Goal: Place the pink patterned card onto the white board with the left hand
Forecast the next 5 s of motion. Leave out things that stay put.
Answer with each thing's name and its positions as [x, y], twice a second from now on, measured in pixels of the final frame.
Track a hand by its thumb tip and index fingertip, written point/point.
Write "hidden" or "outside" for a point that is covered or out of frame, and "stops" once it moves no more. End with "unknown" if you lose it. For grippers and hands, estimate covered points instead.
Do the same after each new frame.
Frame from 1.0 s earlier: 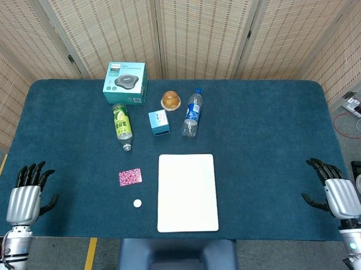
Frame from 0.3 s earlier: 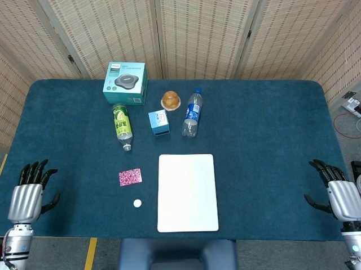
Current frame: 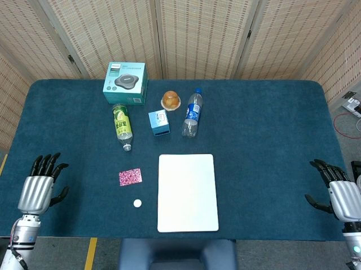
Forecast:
pink patterned card: [130, 177] [130, 177] [130, 177] [130, 177] [130, 177] [130, 177] [133, 179] [144, 179] [168, 187] [177, 190] [177, 190]
left robot hand: [68, 187]/[68, 165] [98, 182]/[104, 158] [119, 184]/[126, 161] [124, 186]/[131, 165] [126, 187]/[133, 168] [127, 187]/[133, 169] [129, 189]/[135, 170] [138, 187]/[144, 169] [161, 193]/[170, 178] [168, 198]/[183, 178] [153, 197]/[163, 181]
right robot hand: [306, 195]/[310, 162] [307, 195]/[311, 161] [310, 195]/[315, 162] [311, 196]/[317, 162] [312, 196]/[318, 163] [312, 196]/[318, 163] [312, 196]/[318, 163] [312, 196]/[318, 163] [314, 195]/[320, 163] [315, 195]/[322, 163] [312, 195]/[318, 163]

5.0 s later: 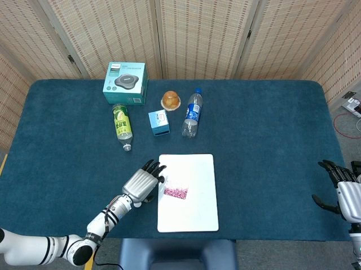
small white round magnet: [138, 203] [138, 203] [138, 203] [138, 203] [138, 203] [138, 202] [142, 199] [163, 194] [178, 192] stops
left robot hand: [153, 197]/[163, 181] [138, 202]/[145, 190] [136, 210]/[142, 198] [136, 209]/[142, 196] [137, 208]/[141, 196] [138, 207]/[141, 195] [142, 204]/[147, 192] [162, 199]/[169, 187] [177, 197]/[185, 185] [176, 193]/[186, 178] [145, 180]/[153, 156]

